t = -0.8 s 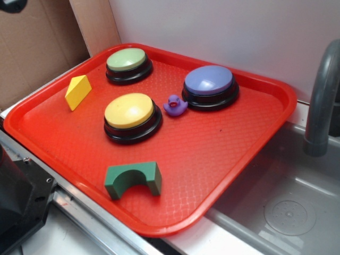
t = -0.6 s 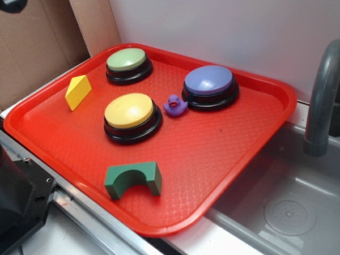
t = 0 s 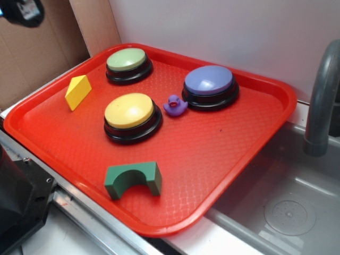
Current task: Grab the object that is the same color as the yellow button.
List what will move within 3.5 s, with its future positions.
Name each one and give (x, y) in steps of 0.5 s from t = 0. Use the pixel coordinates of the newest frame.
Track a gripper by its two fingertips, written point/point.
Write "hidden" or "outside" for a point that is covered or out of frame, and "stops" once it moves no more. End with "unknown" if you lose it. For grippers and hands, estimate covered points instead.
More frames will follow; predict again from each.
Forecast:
yellow triangular block: (78, 92) (78, 92) (78, 92) (78, 92) (78, 92) (80, 82) (82, 65) (84, 52)
robot's right gripper: (7, 17)/(35, 23) (24, 41)/(64, 39) (32, 71)/(70, 66) (58, 91)/(93, 87) (65, 104)/(98, 100) (77, 100)/(96, 98) (72, 89)/(87, 88) (85, 67)/(100, 68)

